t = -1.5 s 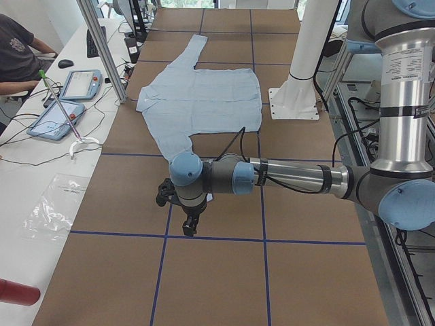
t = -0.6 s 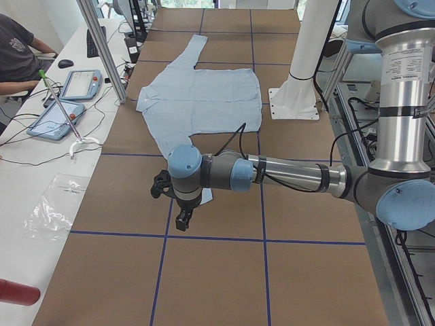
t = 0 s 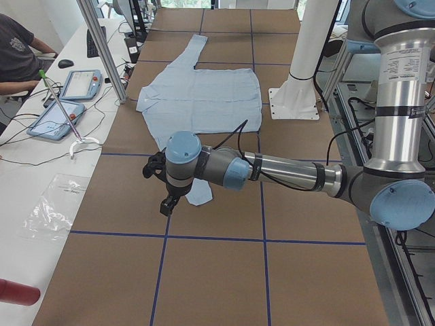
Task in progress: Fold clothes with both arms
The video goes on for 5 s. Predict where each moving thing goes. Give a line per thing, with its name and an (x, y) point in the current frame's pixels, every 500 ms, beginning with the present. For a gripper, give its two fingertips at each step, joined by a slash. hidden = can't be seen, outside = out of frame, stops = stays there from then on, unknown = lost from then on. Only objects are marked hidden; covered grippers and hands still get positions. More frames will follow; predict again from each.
robot's left gripper: (170, 212)/(184, 192) (159, 205)/(173, 185) (157, 205)/(171, 185) (155, 203)/(169, 183) (154, 202)/(169, 182) (154, 202)/(169, 182) stops
robot's right gripper: (213, 10)/(213, 4) (208, 16)/(206, 11) (204, 26)/(202, 22) (203, 35)/(201, 30) (204, 37)/(202, 32) (205, 38)/(203, 33) stops

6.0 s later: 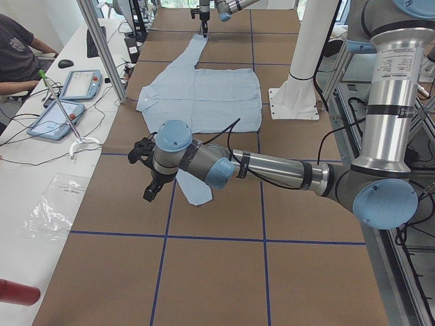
robot's left gripper: (151, 197)/(167, 178) (151, 197)/(166, 178) (151, 197)/(166, 178) (152, 199)/(167, 179) (153, 205)/(167, 185) (154, 209)/(168, 189) (154, 209)/(168, 188) (152, 208)/(166, 187) (150, 206)/(163, 185) (162, 200)/(167, 180) (184, 200)/(184, 182)
robot's right gripper: (206, 38)/(205, 36) (206, 37)/(206, 37) (203, 36)/(203, 36) (194, 38)/(194, 38) (188, 56)/(188, 56) (184, 81)/(184, 81) (180, 98)/(180, 98) (182, 109)/(182, 108) (183, 111)/(182, 104) (186, 97)/(186, 87) (187, 73)/(187, 64)

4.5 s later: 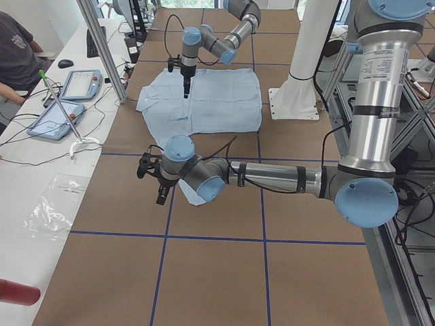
robot's left gripper: (160, 200)/(166, 180) (183, 200)/(183, 181) (190, 199)/(190, 184) (193, 203)/(193, 190) (195, 207)/(195, 195) (196, 207)/(195, 197) (196, 207)/(196, 199) (196, 206)/(196, 200) (196, 205)/(196, 199) (197, 205)/(196, 201) (196, 200)/(196, 200)
robot's right gripper: (186, 99)/(186, 89) (187, 75)/(187, 66) (190, 62)/(190, 54) stops

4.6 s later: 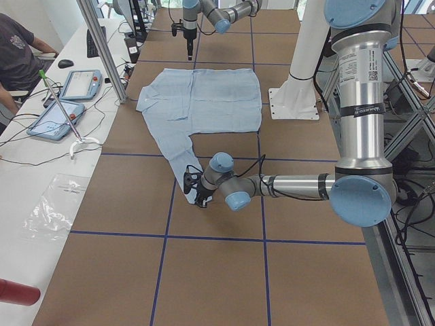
light blue shirt: (195, 111) (196, 111) (197, 110) (198, 106) (199, 103) stops
robot's left gripper: (197, 204)/(196, 201) (196, 198)/(196, 197) (189, 160)/(189, 160) (183, 109)/(183, 109) (181, 77)/(181, 76) (180, 63)/(180, 63) (180, 61)/(180, 61) (186, 67)/(186, 67) (191, 67)/(190, 63) (194, 72)/(188, 59) (202, 83)/(196, 69)
robot's right gripper: (191, 60)/(190, 52) (190, 58)/(190, 50) (195, 53)/(195, 45) (201, 46)/(199, 38) (208, 40)/(206, 32) (211, 39)/(208, 32) (211, 39)/(208, 32) (211, 40)/(209, 32) (210, 40)/(207, 33) (208, 41)/(206, 34) (211, 47)/(210, 42)

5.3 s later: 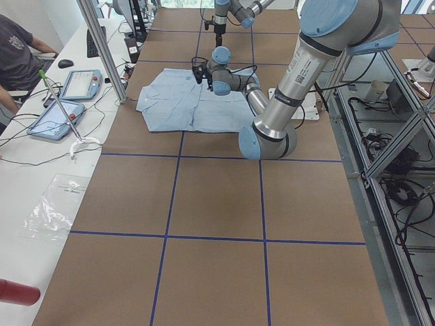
robot's left gripper: (208, 89)/(203, 75) (221, 98)/(216, 83) (223, 99)/(218, 85) (224, 99)/(218, 84) (223, 99)/(218, 84) (223, 99)/(219, 85) (223, 101)/(219, 89) (244, 119)/(239, 107) (259, 127)/(254, 117) (258, 132)/(253, 122) (258, 134)/(253, 124)
robot's right gripper: (219, 54)/(218, 48) (236, 65)/(235, 59) (245, 72)/(244, 65) (248, 73)/(247, 67) (249, 74)/(248, 69) (249, 72)/(249, 71) (249, 70)/(249, 70) stops

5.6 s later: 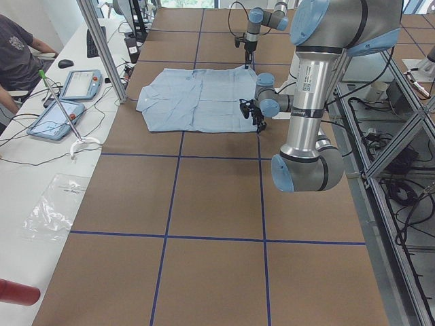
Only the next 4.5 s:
robot's left gripper: (258, 133)/(254, 125) (257, 130)/(256, 128) (255, 128)/(255, 127) (251, 126)/(251, 125) (248, 125)/(248, 124) (247, 123)/(247, 123) (246, 123)/(246, 123) (249, 119)/(249, 119) (248, 117)/(248, 116) (235, 110)/(235, 110)
robot's right gripper: (247, 69)/(247, 69) (246, 68)/(246, 68) (245, 68)/(245, 68) (244, 67)/(244, 67) (240, 62)/(240, 62) (238, 60)/(238, 60) (236, 57)/(236, 57) (235, 56)/(235, 56) (232, 53)/(232, 53) (224, 50)/(224, 50)

